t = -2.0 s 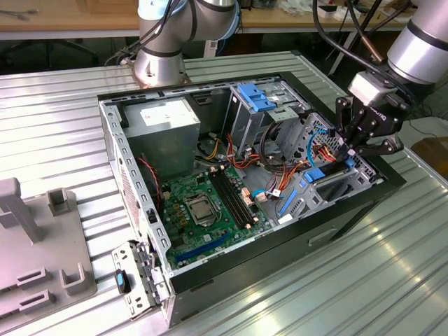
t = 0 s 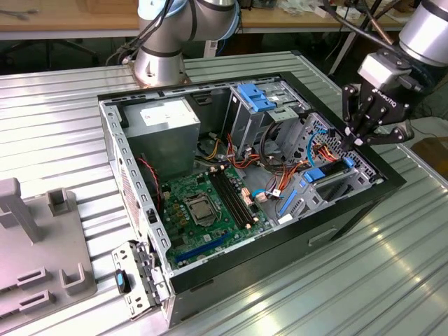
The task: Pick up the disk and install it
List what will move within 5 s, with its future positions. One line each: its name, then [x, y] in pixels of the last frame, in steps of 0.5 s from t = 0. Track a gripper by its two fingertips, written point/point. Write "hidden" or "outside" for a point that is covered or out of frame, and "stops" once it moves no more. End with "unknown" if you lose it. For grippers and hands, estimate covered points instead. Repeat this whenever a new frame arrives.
gripper: [350, 145]/[350, 145] [351, 142]/[351, 142] [349, 136]/[349, 137] [348, 132]/[349, 132] [348, 131]/[348, 131] [348, 131]/[348, 131] [346, 130]/[346, 130] [342, 128]/[342, 128] [340, 127]/[341, 127] [336, 123]/[340, 126] [330, 118]/[338, 126]

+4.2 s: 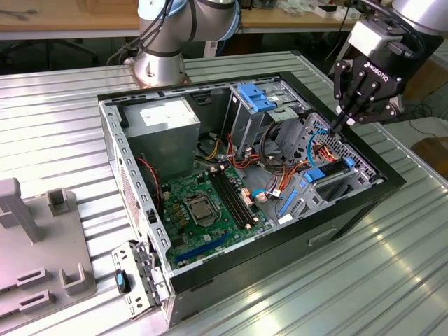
gripper: [339, 126]/[342, 128] [334, 120]/[339, 127] [329, 118]/[337, 127] [331, 122]/[339, 131] [328, 122]/[337, 129] [329, 123]/[338, 131] [334, 129]/[334, 129] [334, 129]/[334, 129] [333, 129]/[336, 132] [335, 132]/[338, 134] [335, 133]/[340, 137]

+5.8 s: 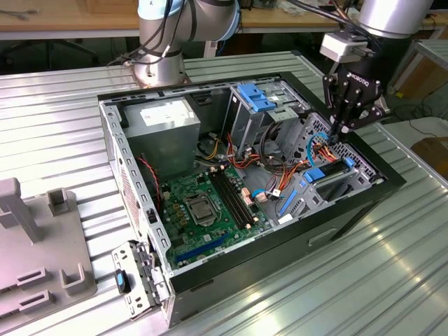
gripper: [337, 136]/[340, 138] [337, 135]/[342, 139] [337, 134]/[342, 138] [337, 134]/[343, 138] [339, 135]/[344, 139] [337, 136]/[343, 141] [335, 139]/[341, 143] [336, 140]/[341, 144] [340, 143]/[342, 145] [342, 147]/[345, 149] [343, 151]/[345, 153]

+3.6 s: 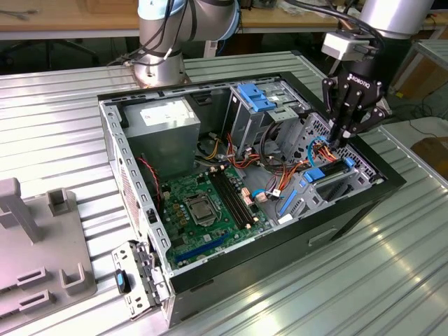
gripper: [336, 140]/[342, 145] [340, 143]/[343, 145] [343, 148]/[345, 150] [342, 152]/[345, 154] [341, 155]/[344, 157] [340, 156]/[342, 158] [339, 156]/[342, 158] stops

